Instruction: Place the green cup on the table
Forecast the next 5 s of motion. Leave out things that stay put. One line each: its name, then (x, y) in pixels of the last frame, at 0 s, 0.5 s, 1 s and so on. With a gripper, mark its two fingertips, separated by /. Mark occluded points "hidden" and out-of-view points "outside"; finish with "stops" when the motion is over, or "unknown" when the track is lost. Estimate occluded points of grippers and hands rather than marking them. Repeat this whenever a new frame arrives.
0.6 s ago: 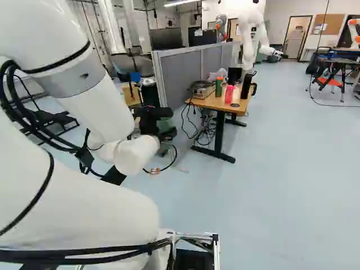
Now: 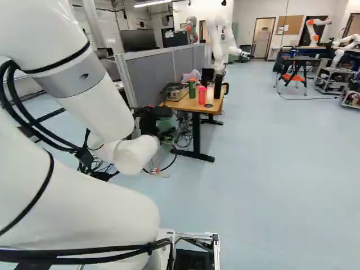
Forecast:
green cup: (164, 134) (164, 134) (164, 134) (165, 130) (165, 121) (166, 112) (168, 105) (168, 108) (168, 111) (169, 113) (167, 115)
black robot gripper: (154, 128)/(175, 131) (154, 128)/(175, 131) (154, 128)/(175, 131) (155, 124)/(175, 127) (156, 116)/(174, 119) (157, 108)/(174, 111) (159, 101)/(176, 103) (160, 104)/(177, 106) (161, 108)/(177, 110) (161, 109)/(177, 111) (160, 111)/(175, 113)

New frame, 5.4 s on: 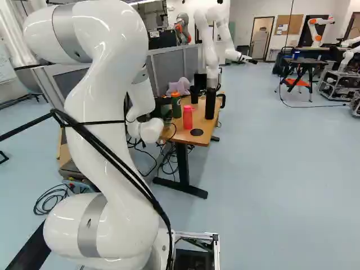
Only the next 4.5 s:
black robot gripper: (158, 114)/(173, 116) (158, 115)/(173, 117) (154, 114)/(177, 118) (153, 113)/(177, 116) (151, 112)/(176, 115) (150, 111)/(176, 115) (150, 112)/(177, 116) (148, 115)/(179, 119) (146, 120)/(180, 124) (144, 125)/(181, 129)

